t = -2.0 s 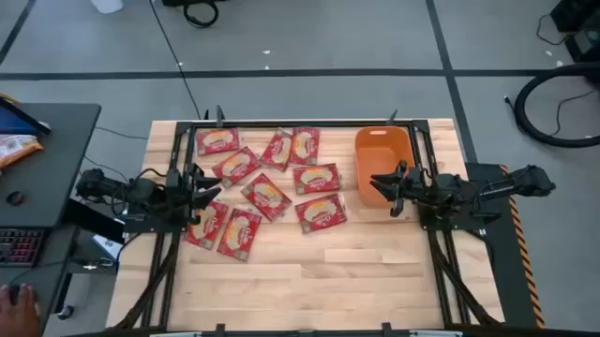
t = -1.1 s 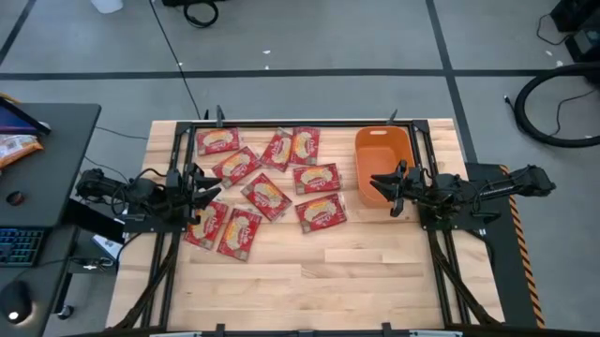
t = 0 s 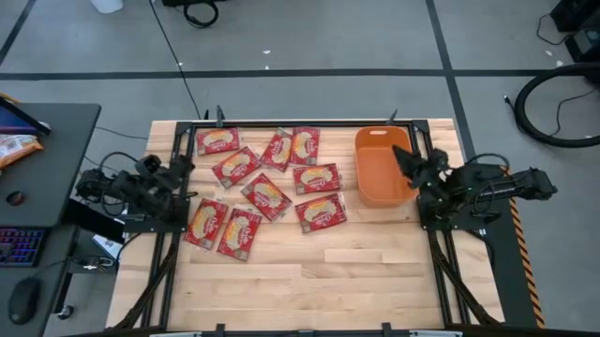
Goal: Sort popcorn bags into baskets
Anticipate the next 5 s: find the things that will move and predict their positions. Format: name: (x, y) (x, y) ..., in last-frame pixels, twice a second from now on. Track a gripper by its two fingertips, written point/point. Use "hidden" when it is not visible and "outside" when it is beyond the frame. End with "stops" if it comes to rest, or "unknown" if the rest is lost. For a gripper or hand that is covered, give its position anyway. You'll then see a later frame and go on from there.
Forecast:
red popcorn bag: (277, 150) (277, 150) (277, 150) (277, 150) (277, 150) (277, 150) (277, 150) (277, 150) (277, 153) (280, 148) (307, 141)
robot's left gripper: (188, 155)/(181, 160) (187, 145)/(181, 147) (199, 142)/(198, 146) (202, 150)/(200, 155) (207, 160)/(206, 165) (208, 164)/(206, 169) stops
robot's right gripper: (393, 148)/(393, 145) (396, 129)/(395, 127) (339, 143)/(341, 139) (302, 173)/(306, 165) (284, 180)/(289, 169) (261, 167)/(267, 156) (262, 173)/(266, 162) (273, 174)/(276, 166) (276, 175)/(276, 174) (279, 154)/(279, 154) (312, 138)/(313, 137)

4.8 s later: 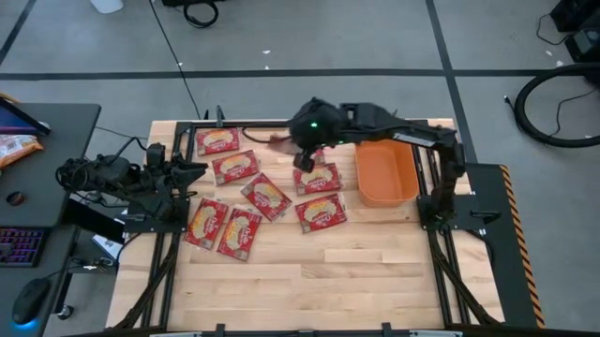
red popcorn bag: (290, 144) (334, 137) (366, 137) (376, 145) (379, 150) (379, 161) (379, 168) stops
robot's left gripper: (209, 166)/(207, 170) (209, 166)/(207, 170) (209, 165)/(207, 170) (208, 162)/(207, 166) (208, 163)/(207, 167) (208, 164)/(207, 168) (210, 167)/(208, 170) (213, 175)/(213, 178) (214, 178)/(214, 182) stops
robot's right gripper: (294, 141)/(294, 141) (349, 134)/(350, 134) (381, 126)/(381, 125) (386, 137)/(386, 137) (382, 158)/(382, 157) (386, 172)/(388, 167) (353, 166)/(357, 161) (325, 193)/(328, 185) (321, 216)/(322, 204) (328, 223)/(327, 211) (338, 224)/(334, 213)

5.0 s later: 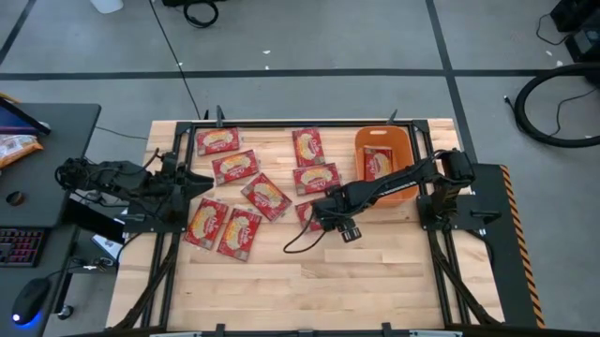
red popcorn bag: (321, 213) (322, 213) (320, 212) (314, 198) (321, 169) (349, 163) (385, 173) stops
robot's right gripper: (338, 224)/(334, 213) (342, 225)/(338, 214) (338, 220)/(337, 217) (333, 208)/(332, 207) (348, 174)/(348, 173) (357, 159)/(357, 158) (380, 177)/(381, 177) (378, 184)/(382, 182) (358, 168)/(366, 164) (329, 183)/(331, 174) (333, 192)/(331, 181)

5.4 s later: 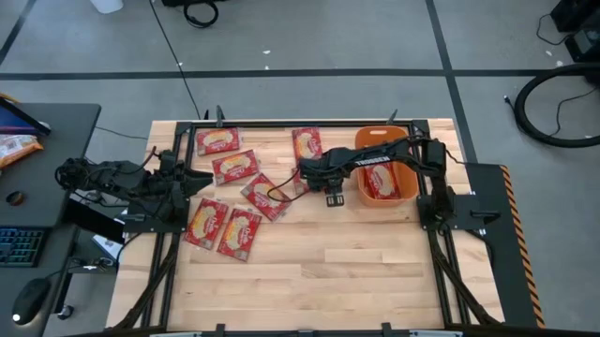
red popcorn bag: (317, 179) (323, 174) (328, 175) (331, 187) stops
red popcorn bag: (266, 197) (266, 197) (266, 197) (266, 197) (266, 197) (266, 197) (266, 197) (268, 197) (271, 198) (286, 188) (314, 172)
robot's left gripper: (214, 175)/(214, 179) (214, 176)/(214, 180) (215, 182)/(214, 186) (215, 181)/(214, 187) (215, 182)/(214, 187) (215, 182)/(214, 187) (217, 183)/(217, 187) (219, 188)/(219, 193) stops
robot's right gripper: (331, 188)/(330, 182) (338, 185)/(338, 185) (347, 165)/(347, 165) (347, 163)/(349, 159) (300, 191)/(303, 180) (274, 217)/(275, 204) (265, 222)/(266, 207) (276, 216)/(277, 207) (281, 212)/(281, 211) (293, 195)/(293, 195) (318, 174)/(318, 174)

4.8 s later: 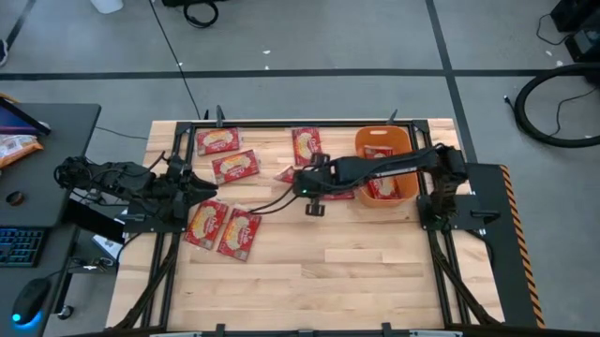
red popcorn bag: (298, 179) (337, 161) (373, 171) (386, 175) stops
robot's right gripper: (307, 184)/(307, 184) (343, 164)/(343, 164) (371, 167)/(371, 167) (376, 181)/(379, 179) (341, 175)/(346, 169) (330, 197)/(331, 184) (329, 202)/(328, 190) (326, 198)/(326, 195) (329, 201)/(329, 195) (344, 205)/(343, 192) (342, 198)/(342, 193)

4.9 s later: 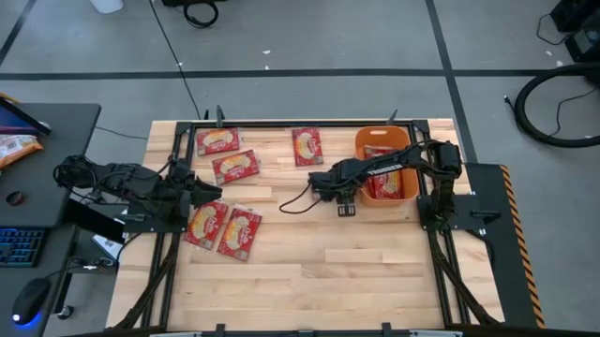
red popcorn bag: (332, 186) (330, 186) (330, 166) (350, 161) (369, 170) (384, 174) stops
robot's right gripper: (343, 199)/(342, 192) (339, 196)/(339, 195) (330, 177)/(330, 176) (348, 165)/(348, 164) (377, 172)/(378, 171) (385, 185)/(388, 184) (368, 170)/(377, 170) (333, 163)/(337, 154) (323, 178)/(323, 165) (322, 169)/(319, 157) (320, 167)/(317, 156)

